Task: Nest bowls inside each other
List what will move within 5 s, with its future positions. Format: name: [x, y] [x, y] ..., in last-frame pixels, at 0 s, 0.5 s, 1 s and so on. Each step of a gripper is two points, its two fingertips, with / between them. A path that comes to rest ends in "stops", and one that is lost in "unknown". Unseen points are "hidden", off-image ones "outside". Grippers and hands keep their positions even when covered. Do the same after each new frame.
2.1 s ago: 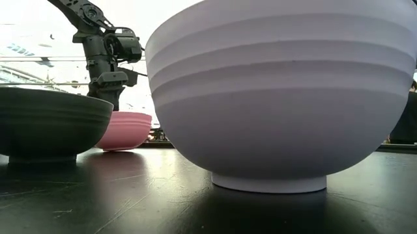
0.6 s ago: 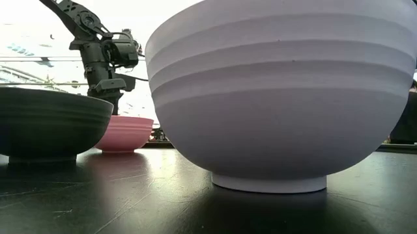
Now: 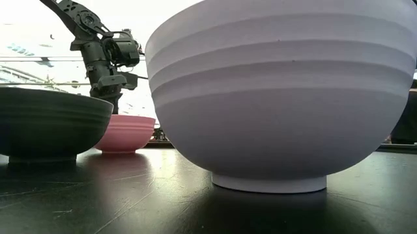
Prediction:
pink bowl: [121, 133] [136, 126] [132, 88] [117, 56] [103, 40] [96, 4] [93, 4] [103, 3] [117, 1] [142, 0] [176, 1]
black robot gripper: [111, 131]/[115, 130] [124, 124]/[129, 122] [122, 87]/[127, 85] [106, 56]/[111, 53] [90, 35]/[96, 30] [82, 2]/[85, 2] [78, 5]/[81, 1] [90, 4]/[93, 1] [108, 2]/[110, 0] [134, 3]/[137, 1] [168, 7]/[171, 3]

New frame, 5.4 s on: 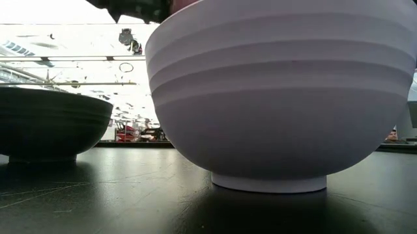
black robot gripper: [197, 10]/[201, 5] [220, 38]/[223, 34] [229, 63]/[234, 60] [232, 82]/[238, 80] [234, 100]/[239, 98] [231, 108]/[236, 107] [224, 111]/[229, 109] [217, 112]/[223, 110] [213, 114]/[218, 112] stops

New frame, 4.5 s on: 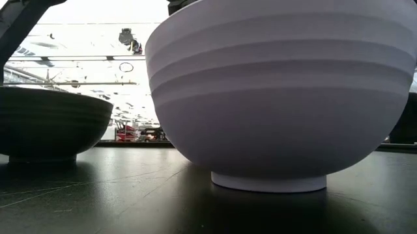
black robot gripper: [214, 116]/[219, 114] [214, 116]/[219, 114] [209, 117]/[218, 114] [207, 116]/[221, 113] [211, 105]/[226, 100] [219, 87]/[233, 79] [218, 59]/[228, 47] [182, 49]/[186, 36] [148, 42]/[145, 29] [140, 45]/[132, 31] [128, 33]/[120, 21]

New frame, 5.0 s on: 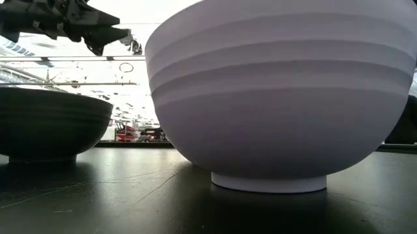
black robot gripper: [128, 33]/[120, 21] [113, 50]/[105, 40] [105, 59]/[94, 49] [106, 68]/[95, 59] [106, 71]/[96, 62] [106, 70]/[95, 62] [106, 73]/[95, 65] stops

